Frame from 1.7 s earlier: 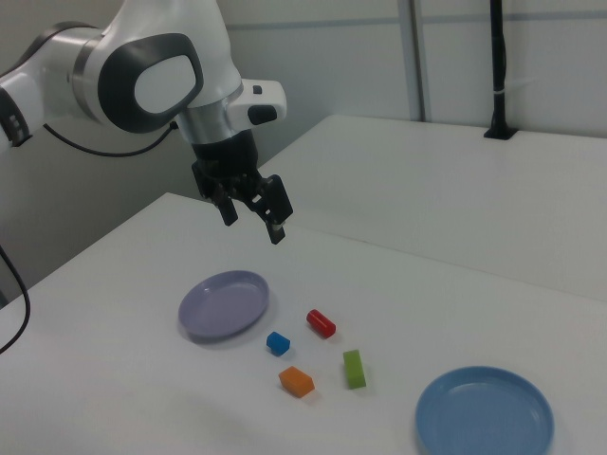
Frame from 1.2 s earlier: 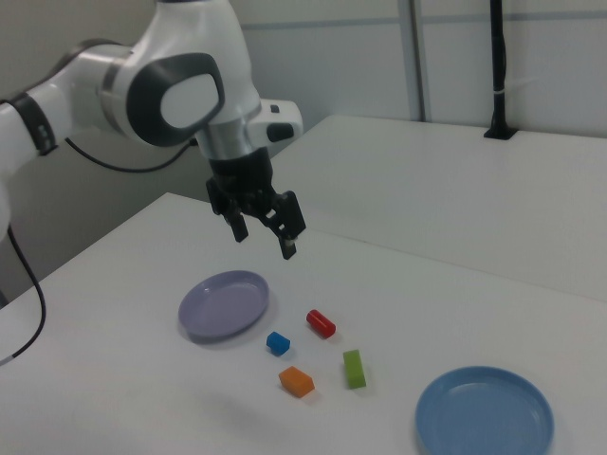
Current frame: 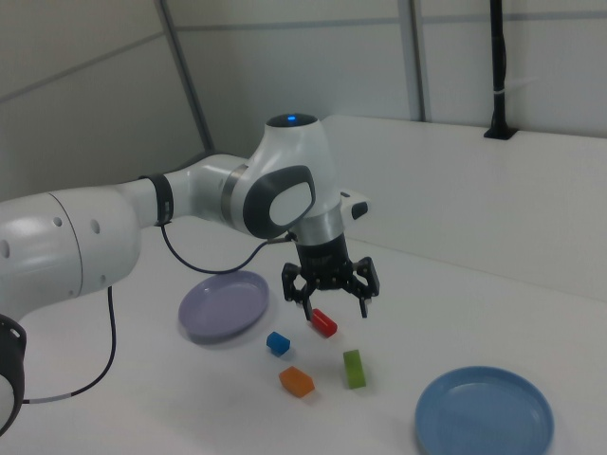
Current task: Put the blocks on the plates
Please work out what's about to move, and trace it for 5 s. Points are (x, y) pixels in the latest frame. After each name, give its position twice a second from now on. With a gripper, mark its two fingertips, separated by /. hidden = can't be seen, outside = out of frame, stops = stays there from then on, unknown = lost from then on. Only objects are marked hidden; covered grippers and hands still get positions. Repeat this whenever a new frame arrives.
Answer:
green rectangular block: (355, 369) (355, 369) (355, 369) (355, 369) (356, 357) (357, 342) (397, 360) (446, 388) (480, 411) (486, 424) (486, 424)
gripper: (363, 315)/(312, 318) (369, 350)/(319, 354) (372, 361)/(328, 365) (372, 375)/(340, 378) (365, 375)/(348, 377) (368, 351)/(351, 352) (425, 375)/(407, 372) (499, 419)/(478, 412) (492, 418)/(469, 411) (495, 409)/(443, 392) (383, 360)/(336, 342)

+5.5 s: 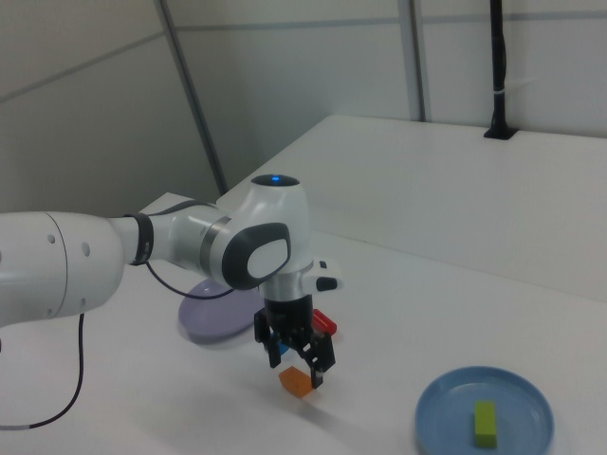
orange block: (297, 382) (296, 382) (299, 375) (330, 377) (391, 404) (451, 430) stops
gripper: (316, 384)/(278, 366) (312, 387)/(276, 371) (305, 389)/(285, 380) (352, 365)/(331, 355) (442, 414)/(417, 399) (470, 435)/(434, 412) (437, 377)/(392, 356) (354, 328)/(314, 315) (334, 330)/(302, 310) (316, 331)/(288, 311) (332, 339)/(307, 320)

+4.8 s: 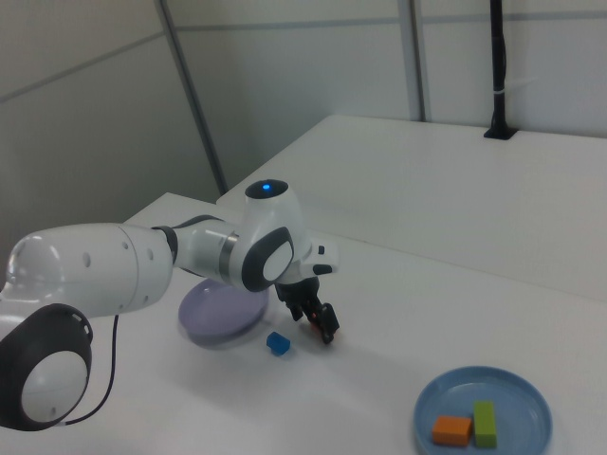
red cylinder block: (322, 326) (301, 305) (280, 283) (260, 288) (239, 300) (223, 310) stops
small blue cube: (278, 343) (278, 343) (278, 343) (278, 343) (278, 343) (278, 343) (278, 343) (278, 336) (279, 329) (268, 318) (225, 302)
gripper: (328, 341)/(300, 320) (331, 331)/(312, 316) (310, 299)/(290, 286) (237, 291)/(216, 283) (235, 302)/(211, 294) (240, 308)/(209, 297) (271, 331)/(241, 318) (293, 351)/(264, 339) (290, 349)/(274, 343) (281, 325)/(267, 321) (228, 301)/(214, 298)

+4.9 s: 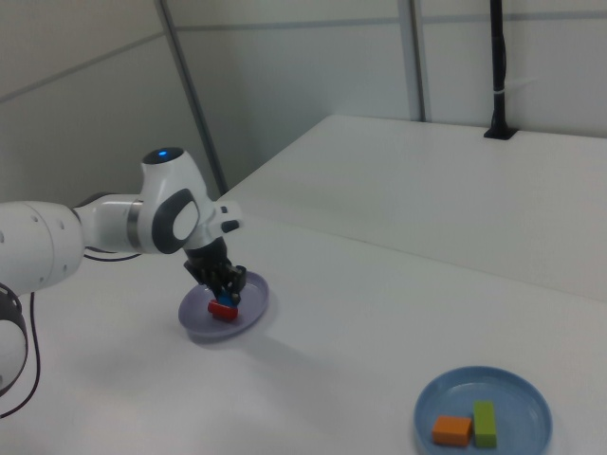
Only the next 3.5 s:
small blue cube: (227, 298) (221, 316) (218, 324) stops
gripper: (236, 302)/(221, 298) (227, 304)/(202, 298) (241, 286)/(209, 276) (273, 279)/(242, 265) (273, 268)/(240, 252) (286, 263)/(248, 246) (294, 267)/(255, 247) (291, 266)/(252, 247)

